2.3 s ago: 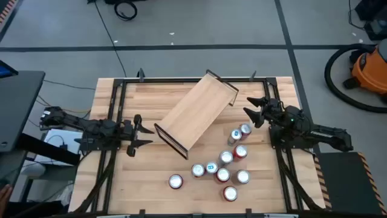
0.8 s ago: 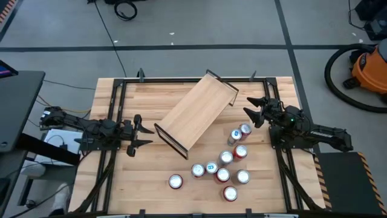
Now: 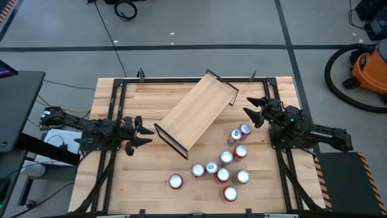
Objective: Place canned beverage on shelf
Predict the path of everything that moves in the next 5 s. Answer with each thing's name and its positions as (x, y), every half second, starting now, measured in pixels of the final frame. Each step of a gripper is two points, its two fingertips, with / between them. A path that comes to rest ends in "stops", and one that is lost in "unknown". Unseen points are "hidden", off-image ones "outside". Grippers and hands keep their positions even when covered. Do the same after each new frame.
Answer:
robot's left gripper: (154, 134)/(152, 141) (151, 145)/(147, 151) (157, 149)/(154, 156) (159, 160)/(157, 169) (172, 163)/(172, 173) (176, 167)/(178, 182) (174, 173)/(176, 186) (174, 170)/(178, 185) (174, 170)/(179, 188) (174, 168)/(179, 186) (174, 167)/(178, 184)
robot's right gripper: (243, 108)/(247, 98) (245, 106)/(248, 97) (250, 103)/(248, 97) (245, 109)/(244, 101) (235, 115)/(237, 102) (230, 124)/(234, 109) (230, 131)/(235, 115) stops

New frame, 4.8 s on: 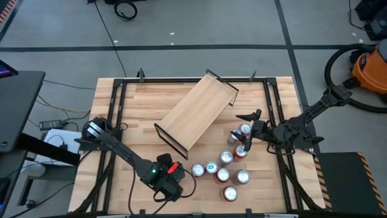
red soda can: hidden hidden hidden hidden (184, 128) (176, 125) (167, 122) stops
robot's left gripper: (174, 167)/(178, 184) (174, 168)/(178, 183) (172, 167)/(176, 181) (179, 147)/(183, 163) (183, 118)/(185, 133) (170, 108)/(172, 122) (164, 113)/(166, 126) (165, 112)/(168, 126) (168, 105)/(171, 122) (185, 116)/(185, 135) (196, 158)/(193, 176)

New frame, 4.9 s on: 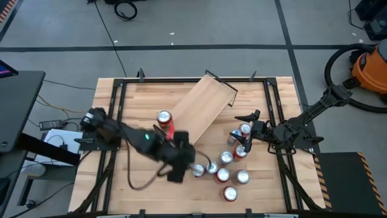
robot's left gripper: (193, 151)/(190, 169) (201, 164)/(199, 182) (206, 160)/(206, 177) (211, 158)/(211, 176) stops

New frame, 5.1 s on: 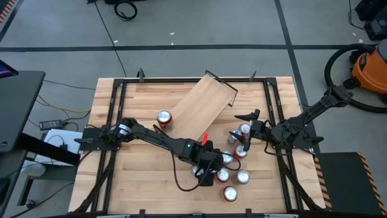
slim silver can with blue tab: hidden hidden hidden (211, 139) (197, 121) (184, 105) (177, 103) (177, 106) stops
robot's left gripper: (213, 159)/(213, 174) (212, 158)/(212, 168) (213, 143)/(214, 155) (212, 132)/(213, 143) (197, 112)/(198, 124) (184, 95)/(187, 106) (174, 92)/(179, 101) (175, 97)/(179, 105) (176, 98)/(181, 109) (177, 97)/(182, 109) (179, 89)/(184, 102)

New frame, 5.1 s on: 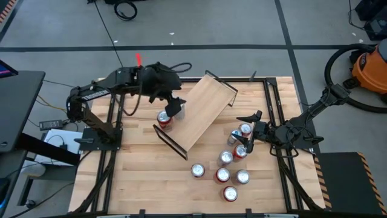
dark red soda can: (198, 171) (198, 171) (198, 171) hidden hidden hidden hidden (208, 140) (209, 125) (206, 115) (203, 105)
robot's left gripper: (183, 91)/(187, 104) (193, 133)/(194, 147) (200, 156)/(199, 170) (202, 160)/(200, 177) (202, 161)/(198, 178) (201, 165)/(197, 179) (208, 152)/(206, 167) (208, 131)/(206, 145) (209, 109)/(209, 124) (200, 86)/(201, 101) (197, 83)/(199, 96)

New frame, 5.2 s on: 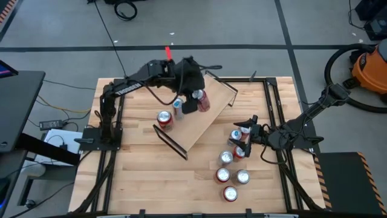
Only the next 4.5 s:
dark red soda can: (201, 101) (202, 115) (201, 116) (202, 115) (202, 114) (202, 113) (201, 113) (200, 111) (200, 109) (199, 107)
robot's left gripper: (200, 90)/(201, 104) (201, 107)/(201, 120) (203, 104)/(202, 119) (204, 101)/(204, 118) (208, 99)/(207, 116) (210, 131)/(206, 149) (208, 161)/(203, 175) (203, 179)/(199, 191) (199, 187)/(196, 198) (201, 188)/(198, 198)
robot's right gripper: (229, 139)/(233, 124) (229, 139)/(233, 124) (229, 139)/(233, 124) (229, 139)/(233, 124) (229, 139)/(233, 124) (226, 138)/(231, 123) (218, 132)/(223, 118) (207, 123)/(215, 108) (202, 119)/(210, 105) (201, 115)/(210, 101)

